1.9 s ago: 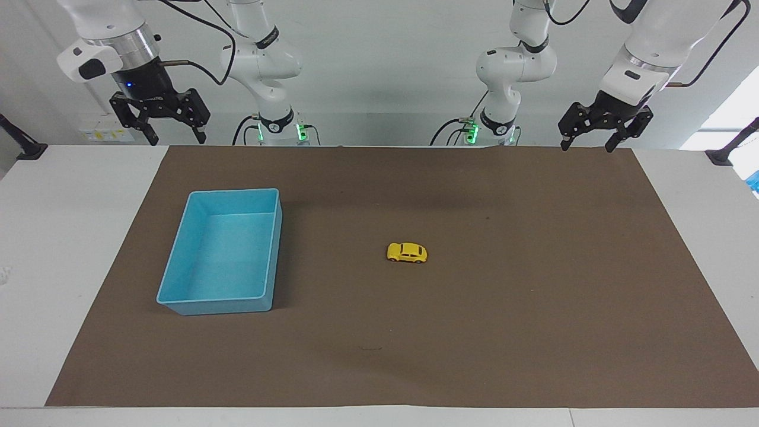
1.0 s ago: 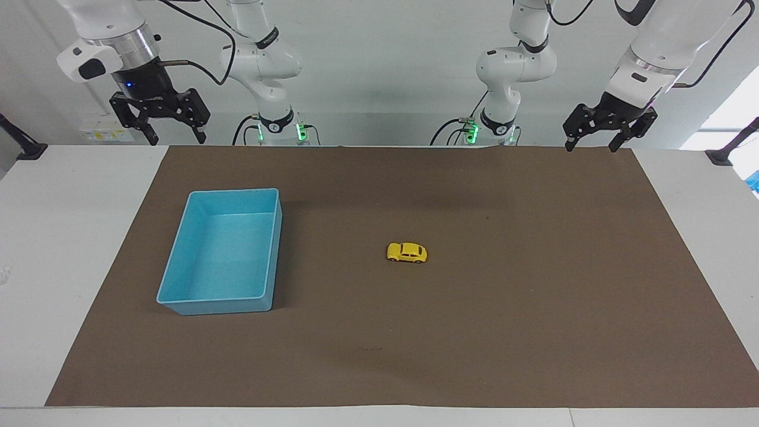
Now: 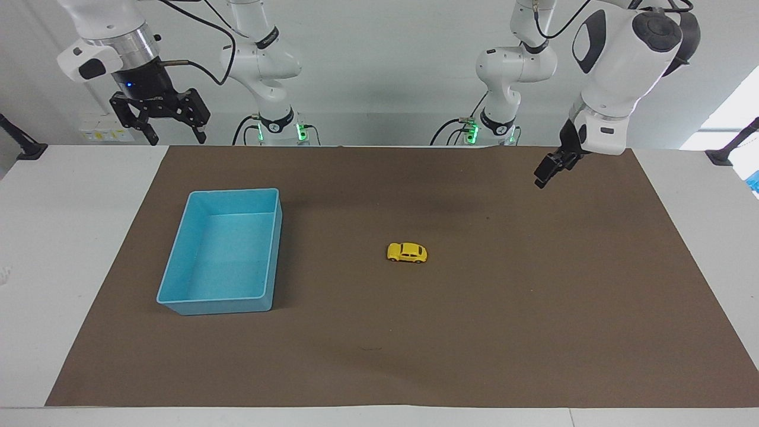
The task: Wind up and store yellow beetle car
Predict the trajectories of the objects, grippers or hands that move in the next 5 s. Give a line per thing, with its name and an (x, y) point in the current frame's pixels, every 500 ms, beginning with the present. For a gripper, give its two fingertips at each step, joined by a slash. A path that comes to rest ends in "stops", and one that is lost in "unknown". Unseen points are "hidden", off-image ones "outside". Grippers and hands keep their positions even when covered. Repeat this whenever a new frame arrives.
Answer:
yellow beetle toy car: (407, 253) (407, 253) (407, 253) (407, 253) (407, 253) (407, 253) (410, 254) (413, 255) (439, 257) (451, 258) (426, 259)
robot's left gripper: (541, 186)/(566, 168) (507, 212)/(518, 186) (469, 240)/(467, 211) (433, 248)/(429, 221) (410, 255)/(408, 228) (410, 263)/(409, 237) (412, 259)/(410, 247) (415, 260)/(413, 248) (444, 263)/(440, 251) (458, 265)/(454, 252) (471, 269)/(462, 240)

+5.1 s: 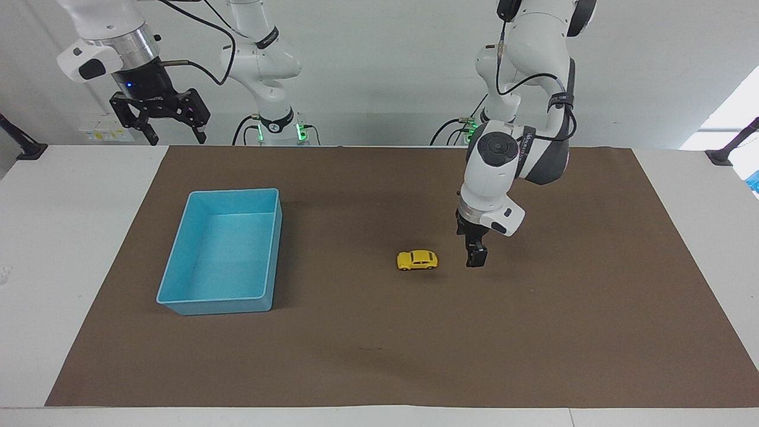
yellow beetle toy car: (417, 260) (334, 265) (298, 268) stops
robot's left gripper: (471, 266)/(462, 237) (474, 266)/(464, 237) (476, 267)/(471, 237) (487, 254)/(496, 227) (506, 242)/(529, 222) (529, 235)/(561, 223) (550, 217)/(590, 216) (561, 192)/(604, 193) (568, 161)/(612, 162) (569, 151)/(614, 152) (573, 150)/(616, 153)
robot's right gripper: (156, 142)/(201, 141) (161, 142)/(206, 138) (187, 142)/(232, 128) (210, 143)/(247, 120) (226, 151)/(250, 124) (249, 174)/(261, 144) (272, 201)/(279, 170) (287, 225)/(291, 193) (286, 235)/(288, 203) (286, 248)/(289, 217) (291, 263)/(293, 233)

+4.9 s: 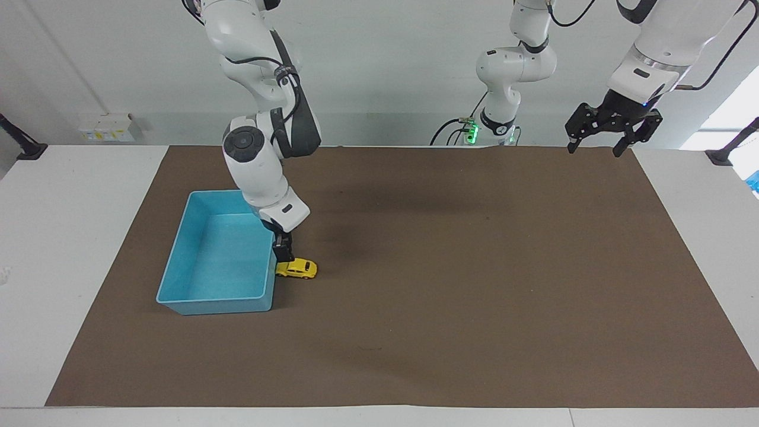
yellow beetle toy car: (296, 268) (296, 268) (297, 268) (298, 268) (309, 268) (311, 262) (301, 248) (281, 243) (257, 242) (236, 237) (229, 238)
robot's right gripper: (290, 260)/(292, 230) (293, 272)/(295, 243) (296, 279)/(297, 251) (298, 274)/(299, 260) (310, 274)/(311, 260) (312, 269)/(313, 254) (302, 253)/(304, 238) (281, 251)/(283, 236) (256, 249)/(258, 233) (233, 245)/(234, 229) (229, 244)/(231, 229)

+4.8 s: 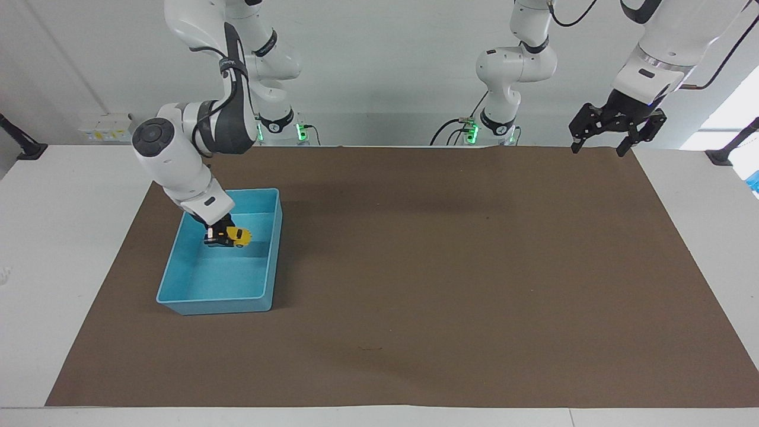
robot's right gripper: (229, 243)/(230, 228) (228, 247)/(230, 233) (234, 252)/(236, 239) (237, 255)/(239, 242) (236, 258)/(239, 237) (231, 259)/(234, 231) (223, 257)/(227, 228) (222, 252)/(226, 222) (204, 237)/(211, 208) (197, 229)/(205, 201) (207, 227)/(219, 198)

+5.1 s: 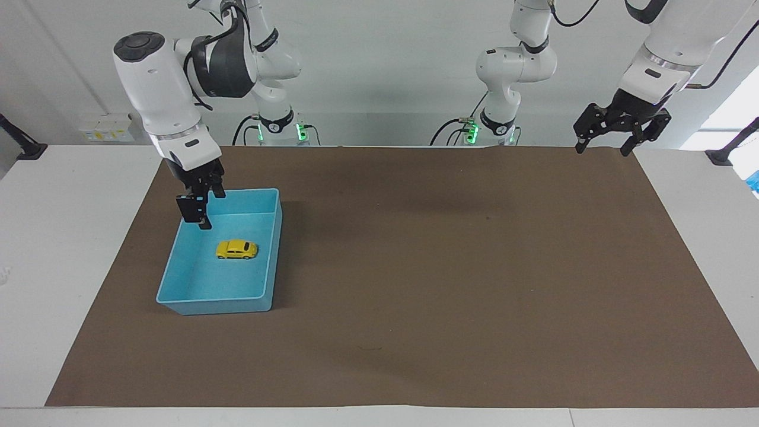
robot's right gripper: (206, 227)/(220, 198) (184, 224)/(208, 196) (160, 208)/(195, 183) (163, 181)/(208, 170) (163, 169)/(208, 164) (161, 159)/(205, 158) (160, 157)/(204, 156) (157, 155)/(202, 155) stops

